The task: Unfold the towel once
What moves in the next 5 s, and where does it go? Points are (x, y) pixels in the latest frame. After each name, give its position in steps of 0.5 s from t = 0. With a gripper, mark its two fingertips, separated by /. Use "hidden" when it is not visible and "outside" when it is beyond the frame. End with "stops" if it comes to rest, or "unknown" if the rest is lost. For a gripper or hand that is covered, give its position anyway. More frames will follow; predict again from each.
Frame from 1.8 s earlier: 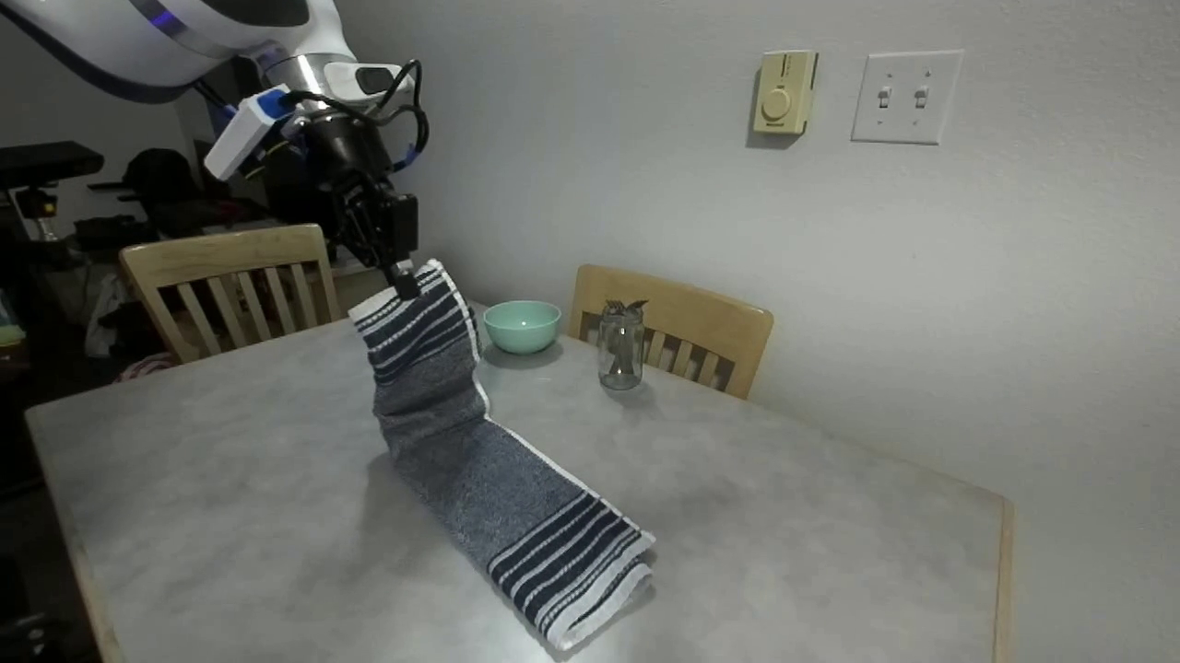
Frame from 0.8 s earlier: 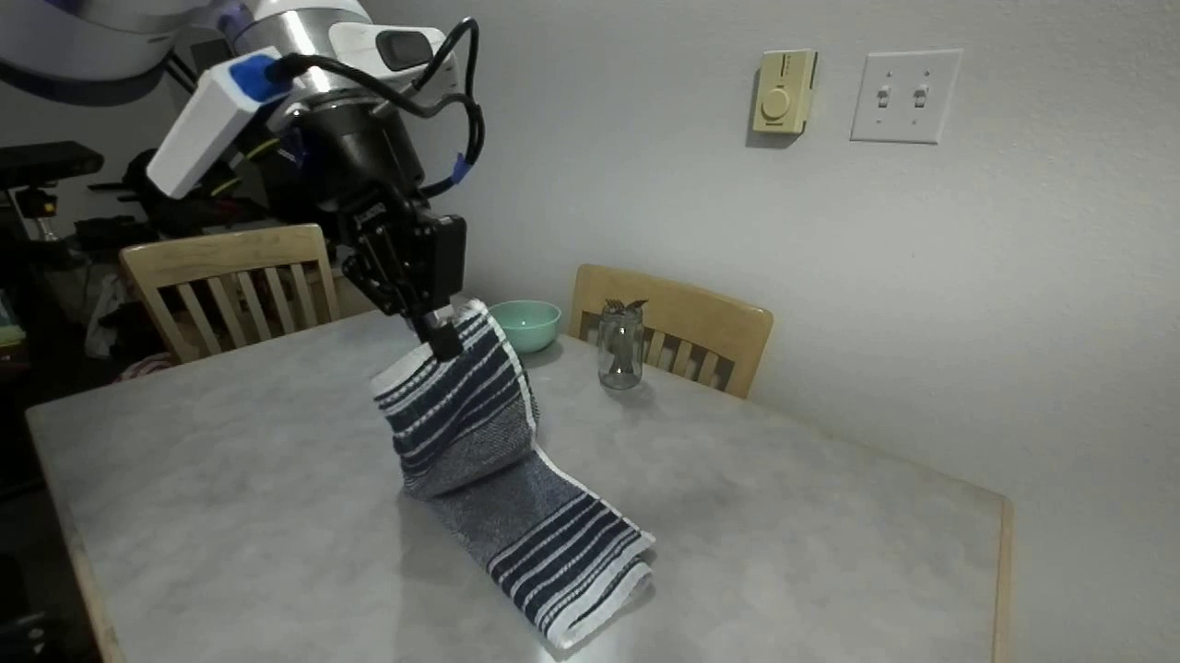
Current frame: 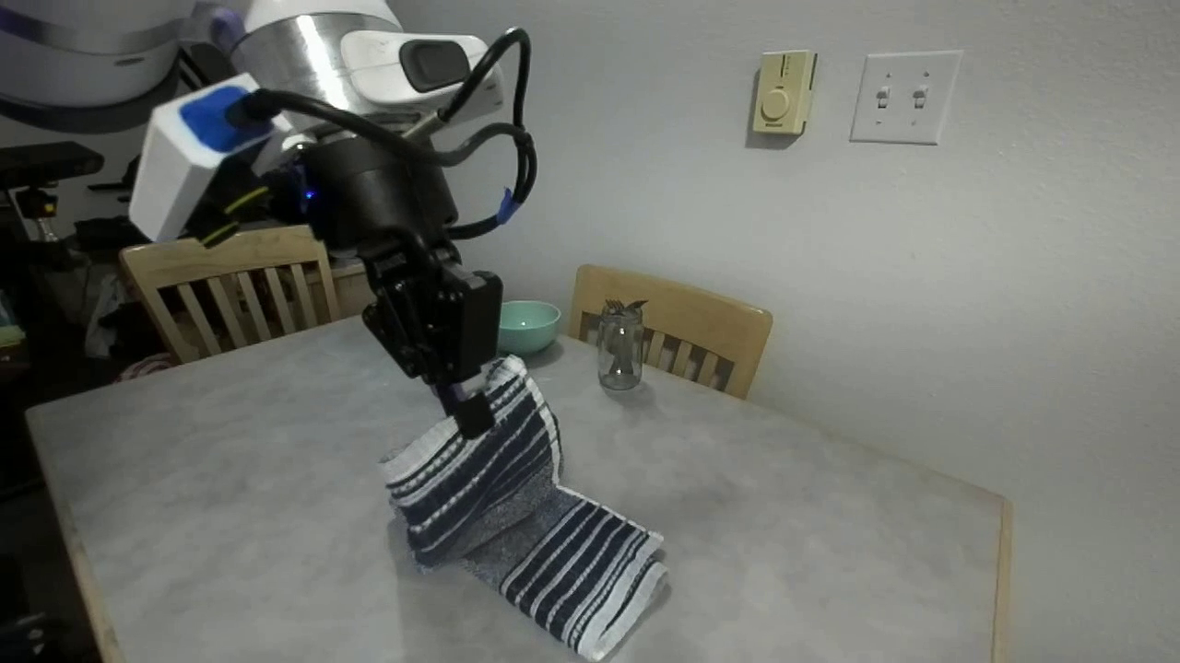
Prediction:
blue striped towel: (524, 512) (525, 512) (531, 516) (538, 529) (540, 544) (549, 571) stops
gripper: (482, 426)/(478, 426) (489, 425)/(485, 425) (528, 410)/(524, 410) (555, 437)/(549, 436) (588, 458)/(579, 454) (645, 427)/(591, 412) (618, 342)/(549, 347) (594, 316)/(532, 328) (634, 337)/(568, 355) (731, 447)/(639, 433) (785, 496)/(672, 466)

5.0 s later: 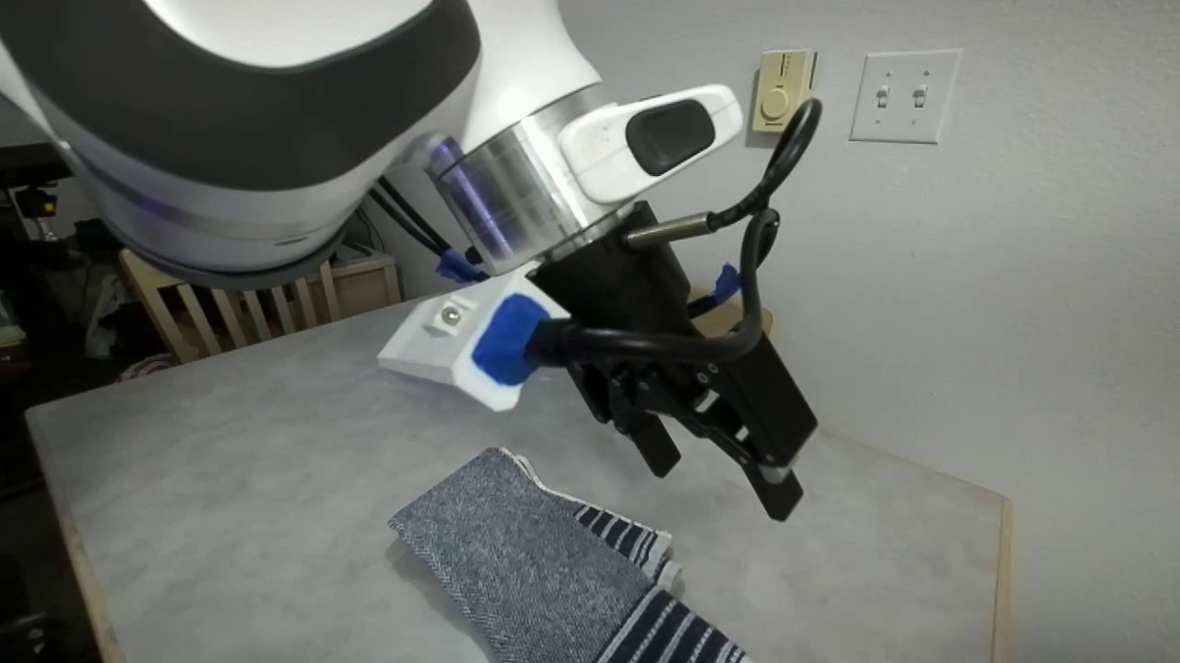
gripper: (785, 496)/(672, 466) (785, 495)/(673, 465) (790, 492)/(676, 464) (808, 499)/(688, 471) (784, 541)/(674, 507) (773, 547)/(666, 513) (807, 591)/(693, 545) (837, 639)/(720, 582) outside/(711, 600) outside outside

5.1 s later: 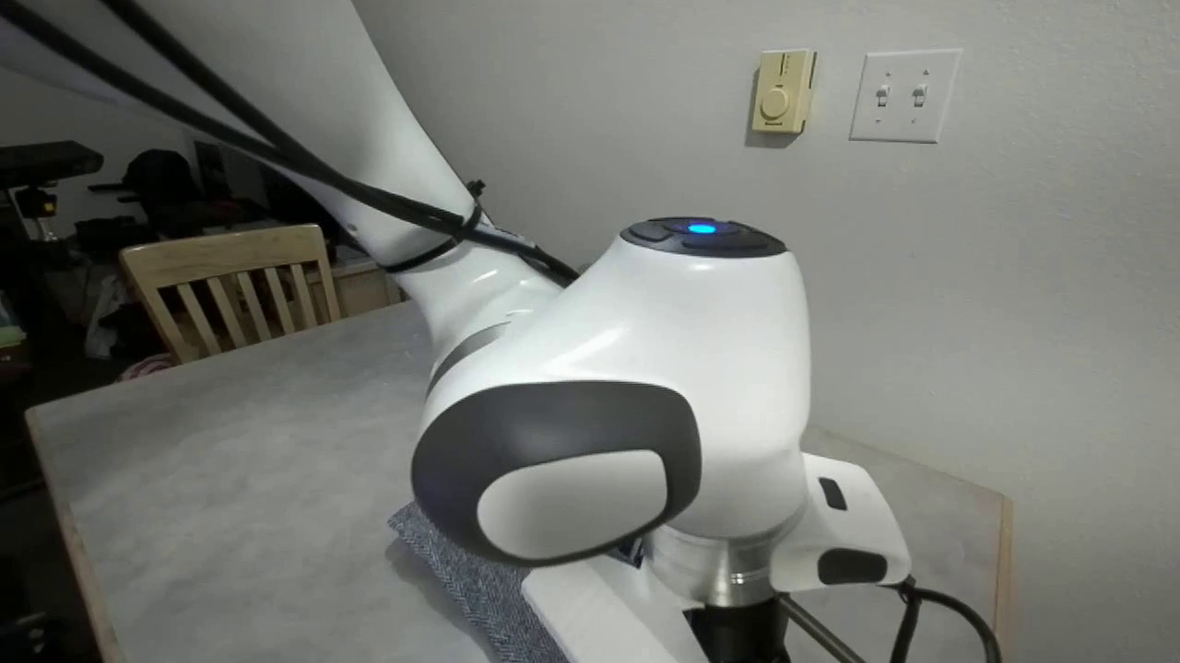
blue striped towel: (549, 571) (549, 571) (549, 571) (549, 571) (550, 571) (551, 575) (553, 578) (552, 568) (550, 557) (547, 545) (537, 528)
gripper: outside outside outside outside outside outside outside outside (682, 598)/(676, 594) (623, 508)/(618, 506) (581, 485)/(576, 483)

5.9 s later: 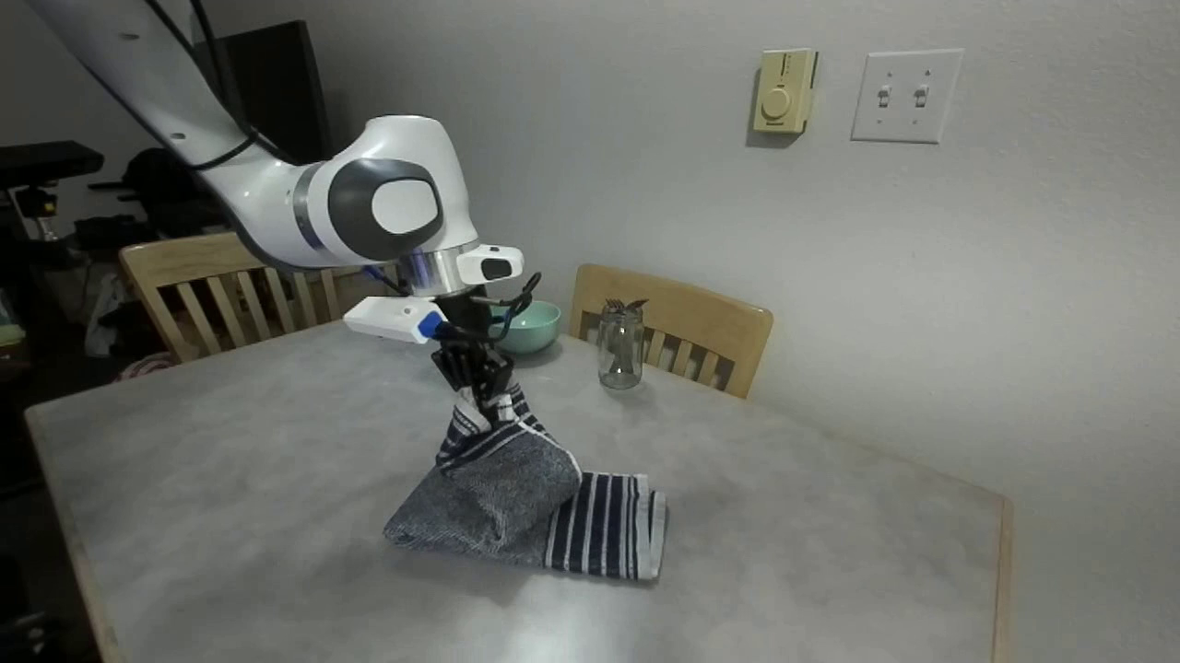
blue striped towel: (520, 497) (516, 491) (512, 484) (509, 479) (509, 479) (504, 470) (493, 451) (483, 438) (488, 429) (491, 421) (479, 410)
gripper: (490, 419)/(486, 418) (484, 395)/(480, 394) (476, 392)/(472, 390) (477, 392)/(473, 391) (477, 392)/(473, 391) (472, 380)/(469, 379) (440, 335)/(437, 335) (427, 301)/(425, 300) (443, 276)/(442, 274) (439, 260)/(438, 257) (405, 258)/(403, 256)

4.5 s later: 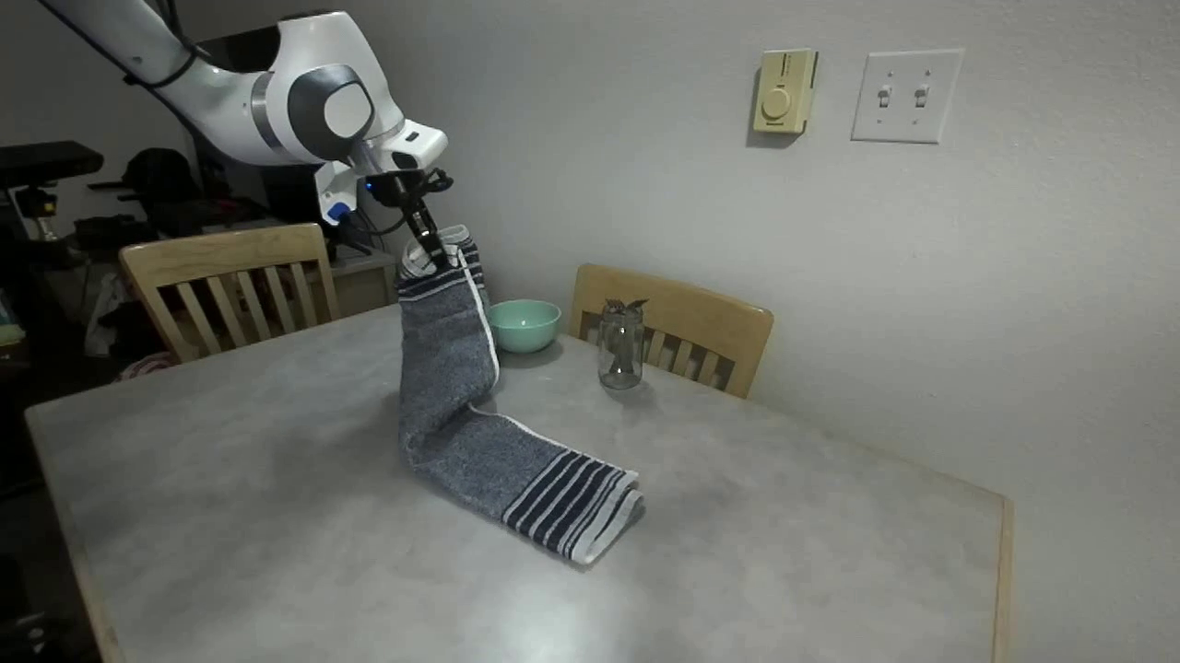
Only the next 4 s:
blue striped towel: (492, 422) (480, 411) (476, 413) (474, 417) (467, 420) (466, 428) stops
gripper: (442, 261)/(441, 258) (406, 257)/(404, 255) (398, 283)/(396, 281) (388, 294)/(385, 292) (365, 297)/(361, 295) (369, 303)/(354, 293) (385, 300)/(352, 277) (416, 289)/(382, 271) (428, 248)/(394, 239)

